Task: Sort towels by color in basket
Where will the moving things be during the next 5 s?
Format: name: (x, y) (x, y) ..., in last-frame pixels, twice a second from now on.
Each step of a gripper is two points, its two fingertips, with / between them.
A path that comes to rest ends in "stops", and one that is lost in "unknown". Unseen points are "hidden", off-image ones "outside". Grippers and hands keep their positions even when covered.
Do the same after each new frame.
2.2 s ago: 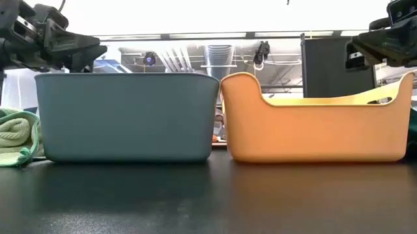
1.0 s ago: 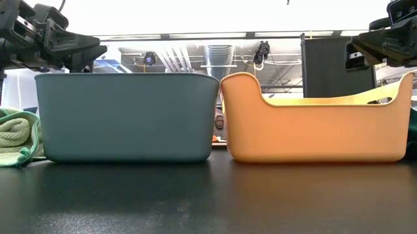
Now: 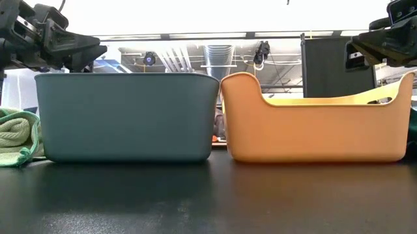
grey-blue plastic basket: (128, 118) (128, 118) (128, 118) (128, 118) (128, 118) (128, 118) (126, 113) (124, 108) (127, 116) stops
light green towel with green trim: (20, 137) (20, 137) (20, 137) (20, 137) (20, 137) (20, 137) (20, 137) (20, 131) (20, 117) (85, 54) (109, 37)
left gripper: (107, 49)/(100, 41) (106, 31)/(96, 21) (98, 0)/(81, 0) outside (15, 75)/(61, 53) (18, 111)/(54, 103) (33, 131)/(65, 126) (30, 119)/(42, 118) (31, 73)/(38, 70) outside outside

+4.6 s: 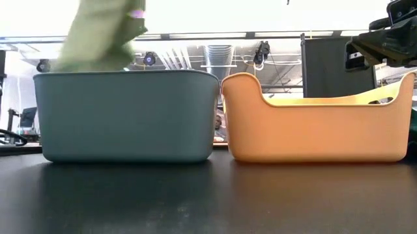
light green towel with green trim: (99, 42) (112, 35) (118, 46) (103, 70) hidden hidden hidden hidden hidden hidden hidden
left gripper: outside outside outside (102, 44)/(109, 44) (104, 82)/(111, 81) (109, 123)/(117, 123) (102, 126)/(121, 129) (97, 74)/(112, 67) outside outside outside

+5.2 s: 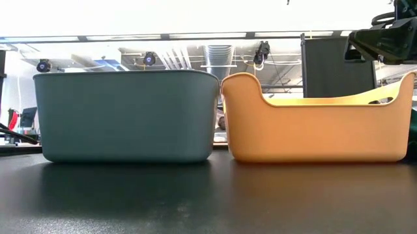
light green towel with green trim: hidden (42, 26) (86, 40) (111, 38) (178, 36) (188, 35) (181, 47) hidden hidden hidden hidden
left gripper: outside outside outside outside outside outside outside outside (169, 106)/(175, 103) (164, 129)/(174, 124) (184, 87)/(192, 80)
right gripper: (349, 33)/(349, 39) (350, 12)/(344, 18) (327, 27)/(325, 34) (317, 26)/(316, 33) (307, 15)/(306, 21) (302, 15)/(302, 22) (304, 15)/(303, 22) (310, 11)/(308, 17) outside outside outside

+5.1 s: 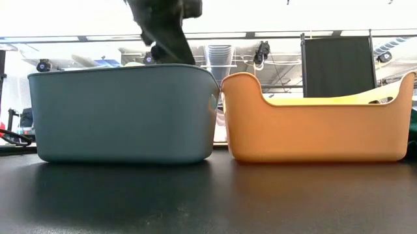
sage green woven towel: hidden hidden (362, 84) (218, 127) (172, 147) (169, 150) (167, 150) (164, 125) (162, 27) (139, 63) (160, 94)
left gripper: (189, 75)/(197, 68) (166, 49)/(165, 34) (135, 28)/(131, 21) outside (40, 11)/(57, 3) (71, 34)/(80, 20) (121, 98)/(130, 90) (151, 177)/(163, 168) outside (130, 59)/(137, 55) (148, 115)/(157, 112)
right gripper: outside outside outside (173, 129)/(184, 121) (235, 54)/(212, 55) outside outside outside outside outside outside

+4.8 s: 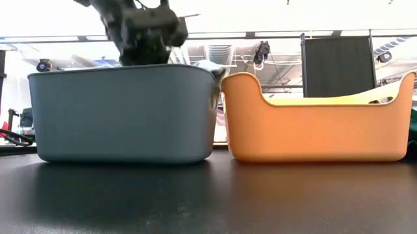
grey-blue plastic basket: (125, 115) (123, 116) (107, 117) (97, 117) (96, 118) (105, 117) (120, 117) (132, 117) stops
sage green woven towel: hidden hidden hidden hidden hidden hidden hidden (223, 139) (222, 141) (222, 143) (217, 131)
left gripper: (147, 101)/(155, 99) (151, 135)/(159, 133) (139, 133)/(147, 131) (149, 122)/(158, 119) (153, 99)/(164, 96) (162, 82)/(173, 76) (179, 69)/(189, 59) (193, 66)/(203, 53) (201, 100)/(210, 92) (209, 135)/(218, 130) (209, 116)/(216, 113)
right gripper: outside (308, 23)/(287, 16) (330, 92)/(300, 92) (330, 136)/(303, 137) (310, 139)/(297, 139) (282, 133)/(276, 132) (251, 126)/(245, 123) (230, 115)/(224, 110) (248, 91)/(238, 80) (266, 67)/(253, 50) (270, 56)/(259, 38)

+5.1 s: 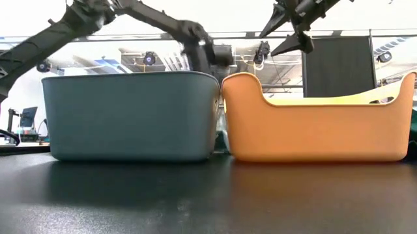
grey-blue plastic basket: (132, 117) (132, 117) (132, 117) (118, 115) (108, 114) stops
sage green woven towel: (216, 128) (189, 62) (109, 39) hidden hidden hidden hidden hidden hidden hidden hidden
dark green towel: (405, 134) (405, 134) (405, 134) (405, 134) (405, 134) (405, 134) (405, 134) (403, 134) (364, 111) (295, 66) (262, 45)
left gripper: (208, 109)/(215, 107) (183, 28)/(189, 26) (104, 3)/(111, 1) (96, 74)/(105, 74) (92, 126)/(102, 126) (107, 98)/(118, 95) (126, 73)/(129, 67) (121, 70)/(123, 64) (119, 61)/(122, 57) (114, 55)/(117, 49) (109, 53)/(112, 44)
right gripper: (270, 55)/(259, 37) (274, 50)/(264, 34) (275, 51)/(263, 33) (324, 55)/(308, 44) (374, 63)/(352, 60) (416, 89)/(381, 91) (410, 115)/(377, 116) (392, 125)/(383, 125) (352, 82)/(346, 82) (312, 25)/(308, 24) outside

